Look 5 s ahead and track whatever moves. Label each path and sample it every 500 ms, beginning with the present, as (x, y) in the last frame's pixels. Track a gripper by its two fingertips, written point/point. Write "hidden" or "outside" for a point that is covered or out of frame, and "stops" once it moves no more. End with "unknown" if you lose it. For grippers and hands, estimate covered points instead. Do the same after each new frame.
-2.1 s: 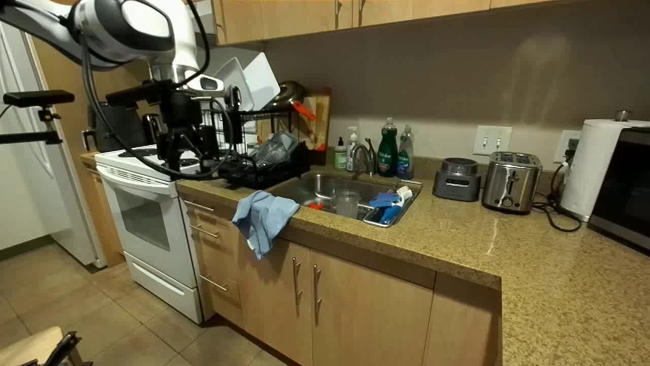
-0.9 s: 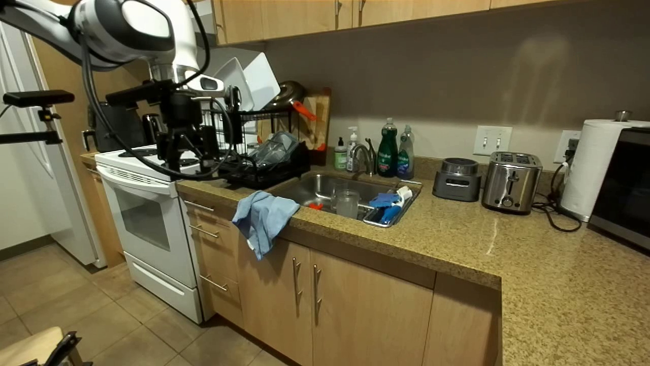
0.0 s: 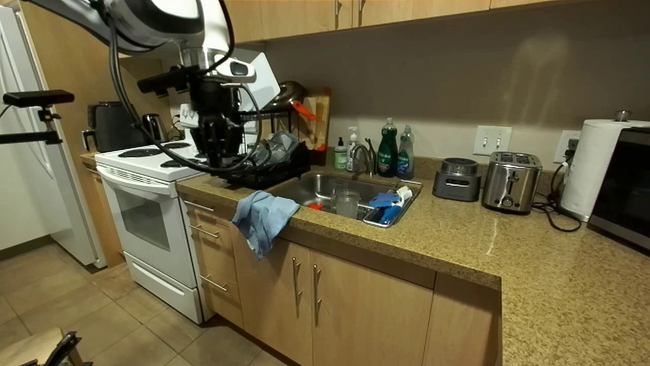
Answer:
gripper: (226, 176)/(217, 176) (250, 185)/(250, 185) (279, 196)/(272, 194) (268, 175)/(248, 174) (235, 155)/(208, 157) (233, 170)/(216, 171) (251, 196)/(248, 195) (269, 195)/(260, 193) (263, 159)/(242, 160) (261, 152)/(235, 154) (261, 152)/(235, 154)

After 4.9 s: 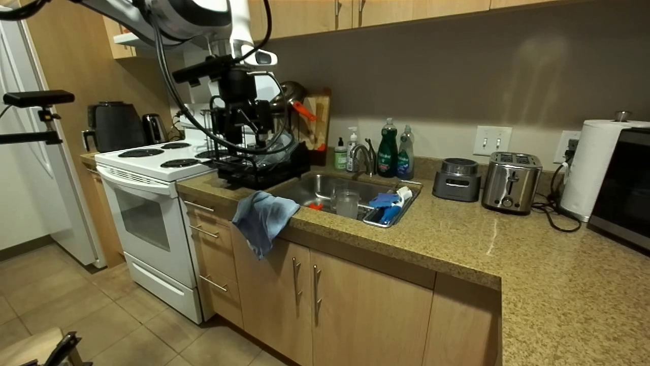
gripper: (261, 152)/(235, 154) (263, 152)/(236, 154) (297, 167)/(277, 169) (330, 192)/(313, 191) (347, 209)/(329, 208) (352, 213)/(332, 212) (352, 213)/(332, 212) (354, 217)/(334, 216) (359, 223)/(338, 221) (377, 223)/(351, 227) (378, 222)/(352, 226)

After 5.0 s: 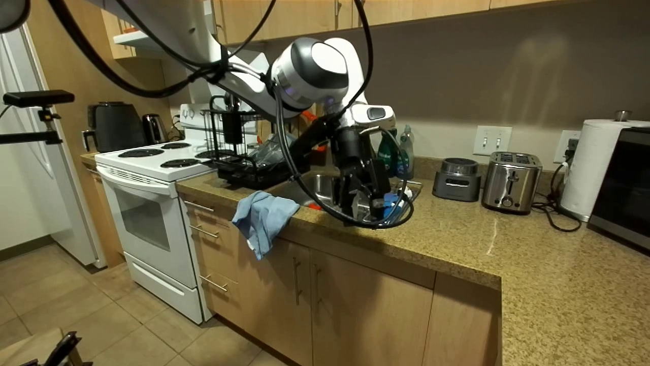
gripper: (378, 222)/(352, 226) (377, 226)/(350, 230) (383, 260)/(357, 260) (398, 290)/(377, 283) (406, 312)/(388, 302) (409, 330)/(390, 319) (400, 327)/(379, 314) (395, 322)/(371, 307) (391, 310)/(366, 295) (389, 300)/(365, 285) (388, 298)/(364, 283)

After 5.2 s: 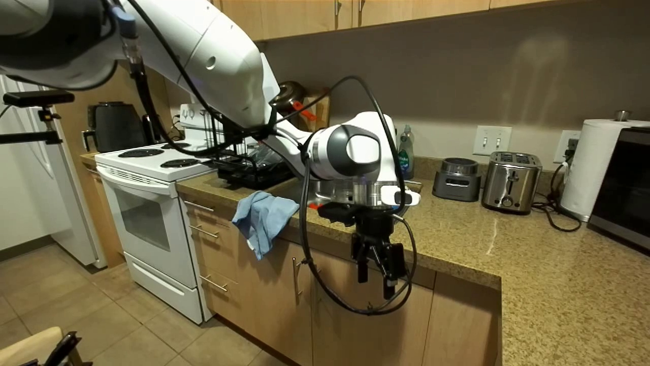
gripper: (388, 298)/(364, 283) (388, 298)/(364, 283) (387, 305)/(363, 290) (392, 325)/(368, 307) (413, 351)/(386, 329) outside/(404, 351) outside outside outside outside outside

